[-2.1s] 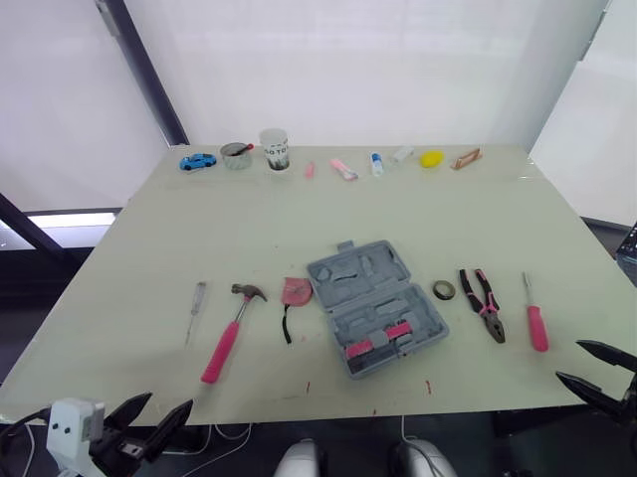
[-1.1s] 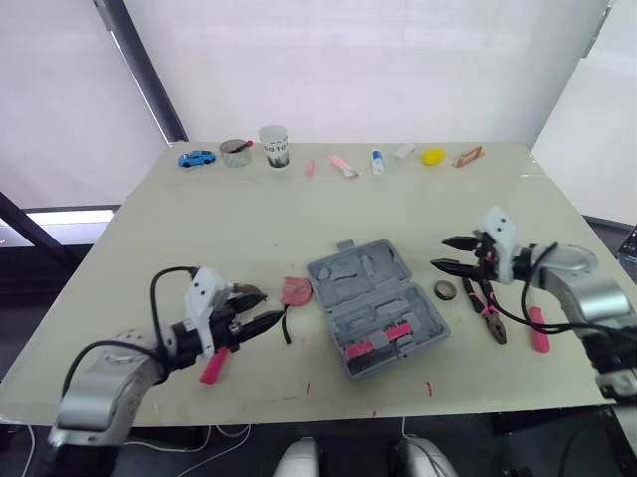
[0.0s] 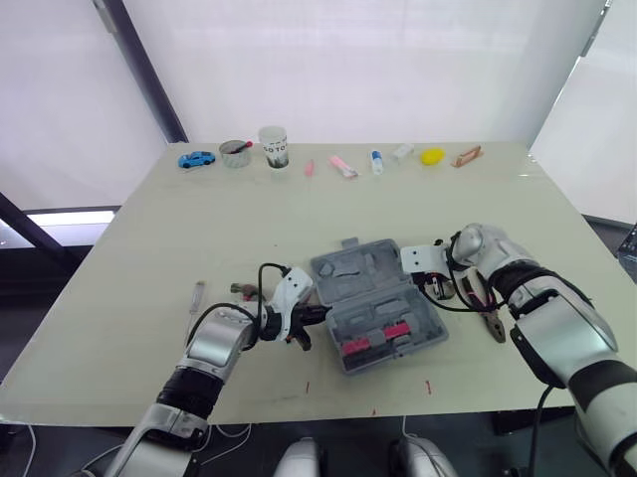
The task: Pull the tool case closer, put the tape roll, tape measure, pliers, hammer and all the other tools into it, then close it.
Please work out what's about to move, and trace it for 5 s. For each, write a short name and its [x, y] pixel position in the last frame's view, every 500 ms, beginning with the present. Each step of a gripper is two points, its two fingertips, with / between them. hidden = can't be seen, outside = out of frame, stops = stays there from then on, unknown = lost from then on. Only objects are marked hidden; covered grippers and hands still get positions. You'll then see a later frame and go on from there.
grey tool case: [377, 305] [370, 314] [366, 337] [365, 354] [363, 360] [362, 364] [365, 364] [369, 365] [373, 367] stops
left gripper: [331, 309]/[308, 350] [322, 310]/[292, 349] [315, 332]/[276, 374] [312, 346]/[270, 391] [310, 350]/[267, 397] [310, 353]/[265, 399] [314, 353]/[269, 399] [317, 354]/[272, 399] [321, 356]/[276, 401] [320, 359]/[274, 405] [313, 363]/[268, 414]
right gripper: [415, 282]/[441, 297] [412, 302]/[449, 315] [408, 320]/[452, 336] [409, 335]/[456, 353] [409, 344]/[457, 363] [411, 350]/[460, 370] [414, 351]/[463, 372] [417, 352]/[467, 375] stops

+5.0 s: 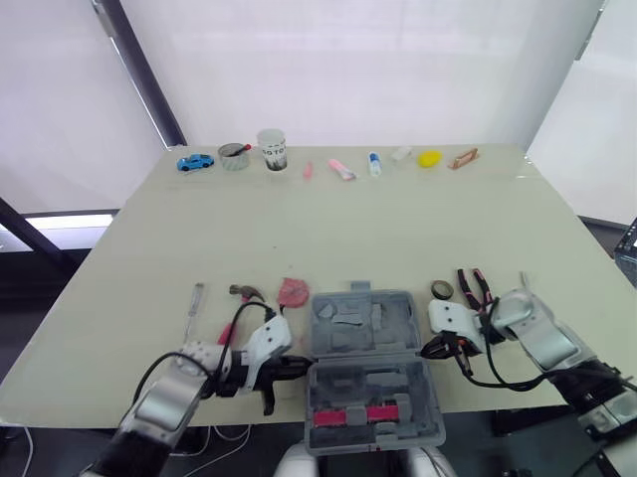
black tape roll: [443, 289] [443, 289] [443, 289] [443, 289] [443, 289] [443, 289] [426, 287] [351, 281] [321, 300] [316, 306] [315, 305]
left gripper: [313, 363]/[268, 414] [244, 375]/[235, 413] [176, 388]/[202, 412] [207, 343]/[234, 376] [254, 295]/[277, 338] [272, 287]/[296, 329] [276, 282]/[302, 320] [233, 299]/[261, 328] [207, 317]/[239, 345] [202, 323]/[234, 350] [201, 325]/[233, 351]
right gripper: [420, 354]/[470, 376] [482, 352]/[502, 380] [545, 351]/[534, 384] [497, 309]/[489, 339] [437, 270]/[439, 295] [439, 284]/[444, 300] [421, 283]/[428, 296] [347, 279]/[356, 291] [318, 299]/[326, 310] [309, 296]/[313, 316] [302, 285]/[301, 310]

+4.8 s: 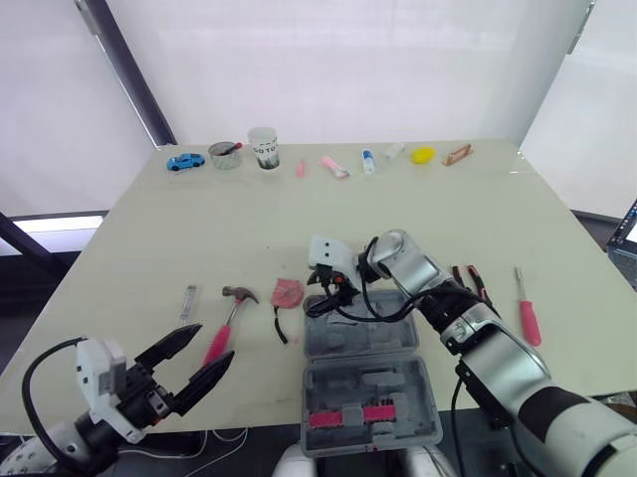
left gripper: [202, 325]/[234, 351] [200, 325]/[231, 351] [199, 327]/[230, 353] [198, 330]/[229, 356] [193, 337]/[224, 364] [185, 350]/[214, 378] [182, 360]/[210, 388] [173, 363]/[203, 384] [143, 388]/[175, 399] [173, 358]/[208, 366] [237, 301]/[274, 308]
right gripper: [308, 282]/[307, 314] [295, 288]/[294, 303] [301, 292]/[300, 306] [306, 295]/[304, 308] [310, 297]/[309, 310] [315, 300]/[316, 312] [315, 293]/[312, 306] [361, 277]/[355, 289] [483, 321]/[467, 344] [484, 320]/[470, 354] [429, 291]/[425, 339]

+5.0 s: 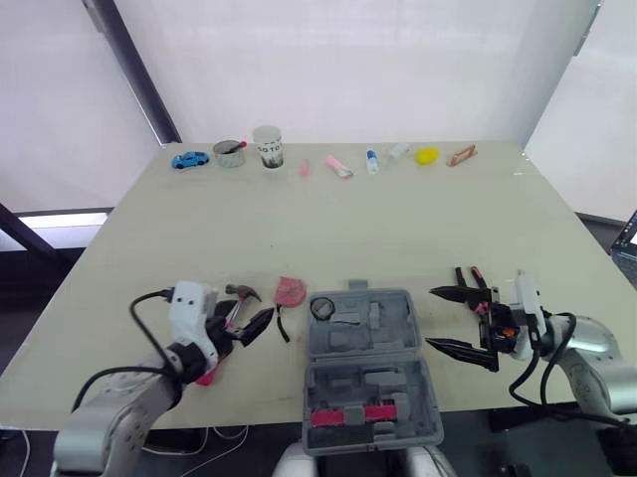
pink tape measure: [296, 291] [296, 291] [294, 286] [289, 302] [286, 328] [286, 369] [286, 369] [286, 369] [286, 369] [285, 370] [277, 373]
left gripper: [237, 301]/[274, 308] [271, 311]/[298, 309] [281, 301]/[290, 305] [281, 325]/[288, 327] [277, 356]/[282, 357] [264, 397]/[269, 399] [230, 372]/[260, 402] [267, 337]/[270, 386] [293, 342]/[287, 392] [291, 350]/[282, 398] [281, 353]/[276, 396]
right gripper: [429, 291]/[425, 339] [417, 286]/[419, 341] [417, 283]/[418, 339] [418, 284]/[418, 339] [421, 291]/[424, 346] [428, 307]/[438, 365] [430, 305]/[439, 363] [432, 305]/[440, 363] [440, 310]/[446, 370] [441, 310]/[446, 370] [437, 301]/[437, 356]

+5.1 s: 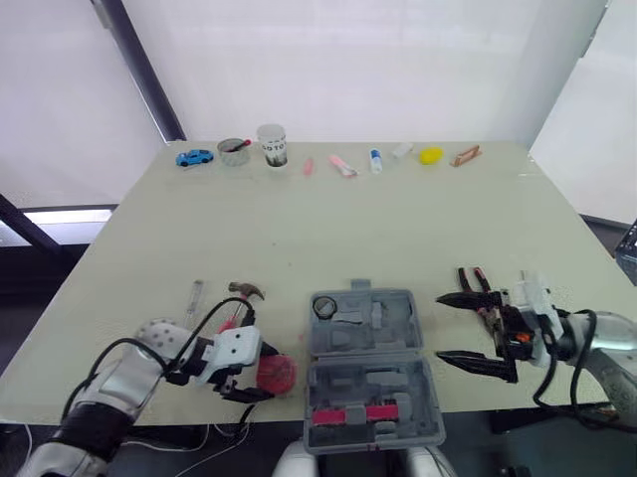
pink tape measure: [276, 374] [291, 312] [318, 294] [334, 294] [379, 305] [462, 331] [464, 343] [458, 344] stops
left gripper: [279, 354]/[275, 396] [292, 291]/[296, 334] [321, 272]/[320, 317] [336, 268]/[340, 316] [328, 275]/[338, 327] [288, 307]/[294, 361] [278, 318]/[284, 372] [276, 300]/[287, 354] [275, 307]/[277, 366] [278, 304]/[279, 364] [280, 303]/[282, 363]
right gripper: [436, 299]/[435, 354] [394, 288]/[380, 316] [336, 291]/[332, 298] [342, 290]/[337, 297] [385, 301]/[382, 307] [467, 328]/[464, 333] [472, 336]/[466, 344] [484, 322]/[468, 341] [462, 320]/[468, 367] [450, 322]/[462, 368] [448, 322]/[459, 366]

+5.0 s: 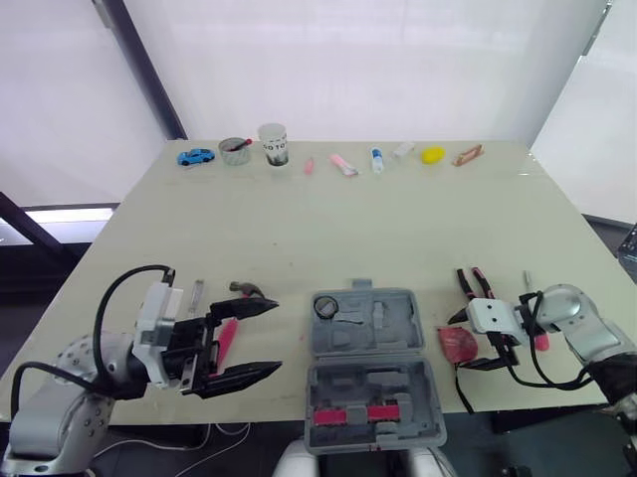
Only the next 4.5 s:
pink tape measure: [457, 344] [451, 335] [445, 325] [439, 316] [422, 302] [408, 292] [401, 304] [399, 309] stops
left gripper: [280, 303]/[282, 363] [276, 300]/[281, 358] [272, 297]/[280, 353] [269, 294]/[279, 349] [253, 299]/[266, 350] [241, 303]/[256, 350] [242, 301]/[257, 349] [247, 298]/[262, 346] [252, 297]/[267, 345] [255, 293]/[269, 342]
right gripper: [448, 322]/[459, 366] [443, 314]/[453, 355] [439, 306]/[448, 345] [434, 298]/[442, 334] [417, 288]/[426, 317] [403, 281]/[413, 306] [397, 290]/[406, 318] [393, 294]/[401, 323] [384, 281]/[384, 312] [383, 284]/[379, 307]

